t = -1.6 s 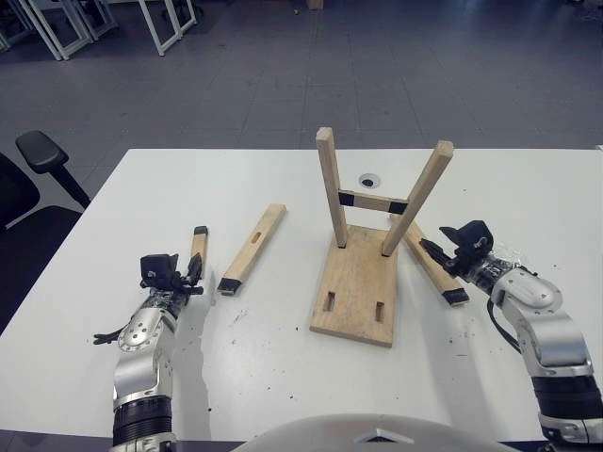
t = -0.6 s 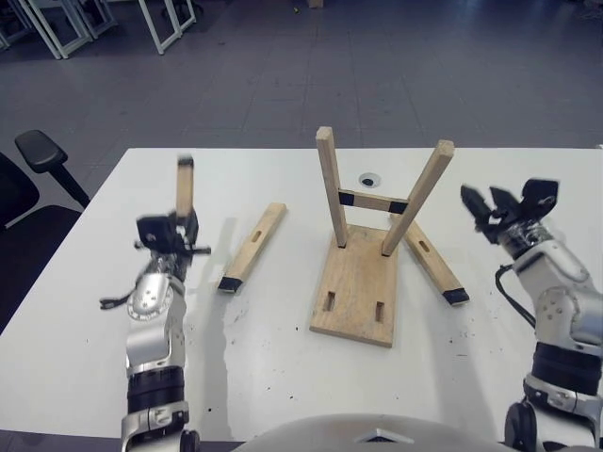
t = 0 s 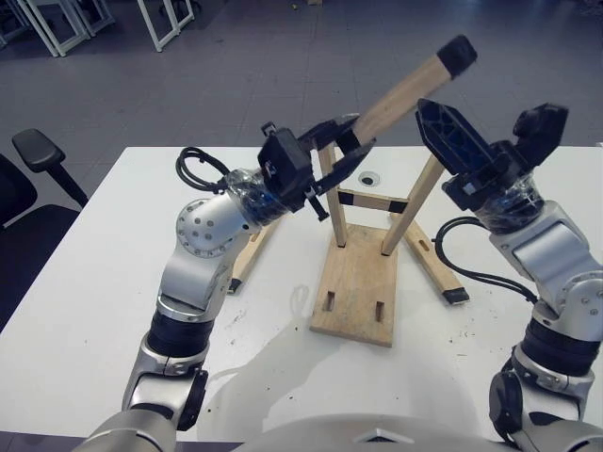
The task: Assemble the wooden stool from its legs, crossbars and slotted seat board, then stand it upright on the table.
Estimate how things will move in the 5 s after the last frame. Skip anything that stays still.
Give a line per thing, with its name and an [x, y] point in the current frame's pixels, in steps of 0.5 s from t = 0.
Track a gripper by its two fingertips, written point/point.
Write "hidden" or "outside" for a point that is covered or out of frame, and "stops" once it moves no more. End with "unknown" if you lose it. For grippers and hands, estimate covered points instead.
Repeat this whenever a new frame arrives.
short wooden crossbar with black ends: [405, 96] [426, 139] [447, 183] [468, 226] [473, 234] [478, 242] [500, 197] [517, 85] [419, 123] [361, 182] [371, 169]
slotted wooden leg: [428, 257] [428, 257] [428, 257] [428, 257] [443, 248] [458, 240] [464, 236] stops
left gripper: [359, 115]/[376, 140] [333, 134]/[350, 159] [306, 153]/[324, 177] [280, 171]/[298, 195] [281, 173]/[299, 196] [282, 175]/[300, 196] [276, 156]/[296, 178] [234, 67]/[273, 80] [297, 32]/[334, 52] [366, 83]/[388, 115] [355, 130]/[372, 156]
right gripper: [419, 99]/[417, 113] [441, 133]/[445, 141] [463, 168]/[473, 168] [485, 202]/[500, 196] [481, 230]/[496, 222] [476, 257]/[491, 248] [493, 219]/[510, 215] [501, 124]/[528, 125] [416, 162]/[444, 156] [369, 192]/[389, 180] [375, 143]/[390, 130]

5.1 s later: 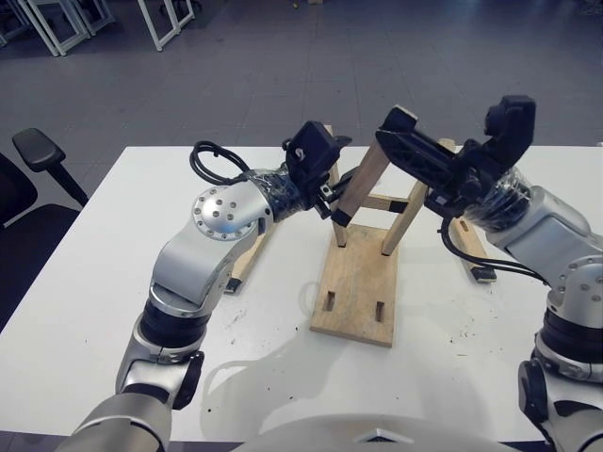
short wooden crossbar with black ends: [373, 167] [418, 177] [462, 188] [498, 199] [499, 208] [500, 218] [501, 226] [501, 225] [502, 225] [502, 226] [497, 226]
slotted wooden leg: [464, 236] [464, 236] [464, 236] [466, 238] [472, 246] [479, 254] [484, 260] stops
left gripper: [352, 139]/[369, 164] [311, 123]/[332, 144] [270, 106]/[295, 123] [236, 93]/[264, 108] [235, 99]/[263, 114] [234, 105]/[261, 119] [232, 112]/[260, 125] [231, 121]/[258, 133] [230, 130]/[256, 141] [223, 132]/[250, 144] [231, 136]/[256, 147]
right gripper: [376, 134]/[390, 121] [422, 149]/[435, 138] [467, 163]/[481, 155] [504, 177]/[517, 171] [504, 189]/[517, 182] [504, 200]/[517, 193] [515, 178]/[530, 172] [546, 76]/[567, 77] [501, 166]/[525, 168] [493, 220]/[534, 222] [470, 277]/[507, 282]

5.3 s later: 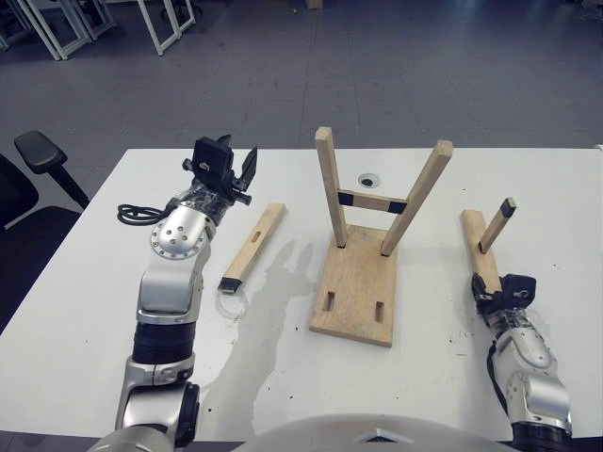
short wooden crossbar with black ends: [497, 225] [580, 64] [485, 2] [459, 23] [443, 41] [365, 56] [361, 185] [351, 189] [369, 218] [373, 228] [382, 236]
slotted wooden leg: [482, 259] [530, 96] [435, 58] [380, 79] [353, 98] [286, 98] [295, 198] [288, 204] [305, 227] [318, 239] [327, 243]
wooden seat board with two braced legs: [366, 252] [366, 252] [366, 252] [366, 252] [366, 252] [366, 252] [364, 250] [363, 250] [371, 243] [367, 234] [370, 232]
left gripper: [231, 135]/[256, 146] [234, 53]/[243, 44] [375, 89]/[397, 84] [387, 95]/[411, 92] [383, 107]/[405, 108] [316, 113]/[336, 118] [316, 205]/[331, 225] [309, 208]/[322, 227] [319, 231]/[334, 251] [331, 239]/[343, 258] [339, 242]/[350, 264]
right gripper: [475, 272]/[500, 277] [519, 133]/[548, 144] [455, 103]/[475, 105] [429, 149]/[449, 152] [416, 171]/[435, 172] [390, 259]/[400, 238] [390, 328]/[384, 293] [370, 311]/[366, 274] [395, 295]/[380, 269] [392, 278]/[381, 248] [403, 284]/[396, 253]

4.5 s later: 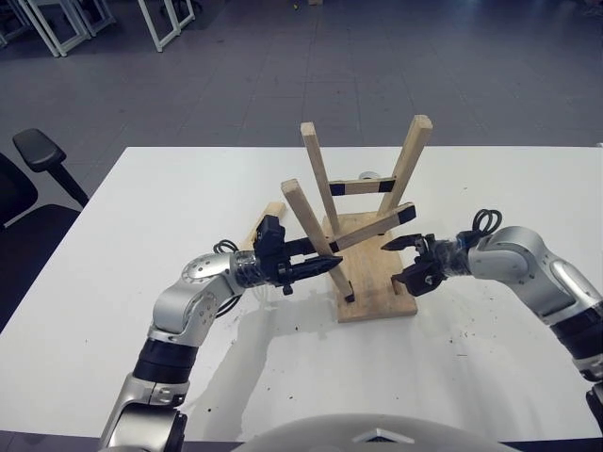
short wooden crossbar with black ends: [373, 228] [382, 236] [390, 244] [396, 250] [393, 245] [390, 240] [390, 237] [390, 233] [390, 232] [399, 244] [401, 246]
slotted wooden leg: [318, 239] [327, 243] [336, 247] [343, 249] [341, 244] [339, 240] [339, 237] [339, 234] [339, 234] [350, 253] [353, 259]
wooden seat board with two braced legs: [367, 234] [370, 232] [373, 230] [375, 228] [370, 221] [366, 216] [365, 216] [364, 215] [364, 215] [359, 224] [358, 226]
left gripper: [331, 239]/[343, 258] [339, 242]/[350, 264] [347, 245]/[356, 269] [352, 246]/[360, 274] [347, 245]/[352, 275] [344, 239]/[348, 270] [349, 217]/[358, 245] [353, 194]/[367, 220] [316, 84]/[341, 108] [352, 144]/[368, 185] [387, 31]/[422, 80]
right gripper: [392, 278]/[381, 248] [403, 284]/[396, 253] [415, 289]/[411, 258] [425, 287]/[427, 256] [433, 253]/[447, 225] [438, 226]/[462, 200] [433, 228]/[456, 203] [427, 231]/[451, 206] [425, 232]/[449, 207] [424, 223]/[449, 197] [425, 227]/[448, 201]

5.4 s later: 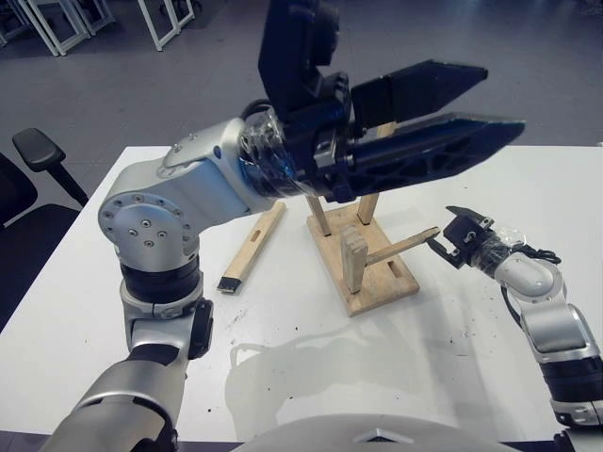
short wooden crossbar with black ends: [401, 246] [401, 239] [402, 238] [399, 239] [379, 245] [368, 249] stops
slotted wooden leg: [353, 259] [354, 250] [355, 250] [352, 250] [327, 249] [314, 249] [314, 249] [314, 249] [314, 249] [314, 249] [308, 248]
slotted wooden leg: [253, 248] [253, 248] [253, 248] [253, 248] [254, 248] [262, 123] [358, 53] [454, 79] [465, 101] [504, 115] [453, 213]
left gripper: [488, 72]/[526, 123] [426, 186]/[441, 216] [293, 176]/[321, 197] [217, 214]/[250, 226] [228, 263]/[253, 269] [232, 170]/[259, 174] [283, 120]/[312, 132] [336, 142]/[362, 165] [340, 159]/[363, 186] [257, 104]/[273, 120] [266, 200]/[286, 211]
right gripper: [424, 235]/[446, 207] [420, 234]/[444, 208] [421, 253]/[443, 228] [416, 269]/[436, 245] [400, 269]/[419, 245] [418, 186]/[439, 175] [430, 125]/[429, 129] [412, 126]/[392, 126] [393, 142]/[381, 125] [450, 132]/[448, 123] [417, 237]/[423, 222]

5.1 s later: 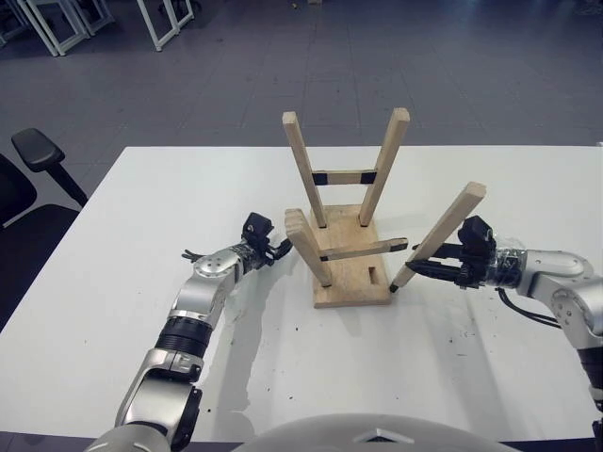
short wooden crossbar with black ends: [364, 250] [319, 253] [314, 241] [318, 225] [322, 209] [321, 203] [321, 205] [319, 203] [360, 182] [343, 183] [326, 185]
slotted wooden leg: [307, 248] [265, 238] [263, 224] [272, 208] [280, 192] [280, 188] [281, 188] [279, 186] [332, 154] [327, 155] [322, 156]
slotted wooden leg: [438, 236] [418, 232] [403, 225] [389, 218] [375, 211] [368, 209] [362, 209] [357, 207] [389, 193] [357, 198] [326, 202]
wooden seat board with two braced legs: [348, 221] [334, 225] [334, 217] [337, 207] [341, 196] [341, 193] [342, 193] [341, 191] [404, 173] [396, 186] [387, 199]
left gripper: [274, 228]/[295, 238] [264, 234]/[283, 250] [281, 208]/[300, 229] [304, 173]/[324, 200] [327, 138]/[348, 172] [332, 150]/[350, 183] [333, 167]/[349, 199] [334, 182]/[346, 202] [245, 0]/[310, 30] [228, 0]/[291, 19] [211, 0]/[272, 9]
right gripper: [405, 264]/[413, 247] [376, 264]/[382, 244] [364, 256]/[371, 237] [356, 246]/[365, 228] [347, 236]/[359, 218] [343, 233]/[355, 214] [340, 234]/[350, 215] [338, 234]/[347, 215] [370, 215]/[387, 198] [352, 203]/[370, 183] [335, 191]/[353, 168]

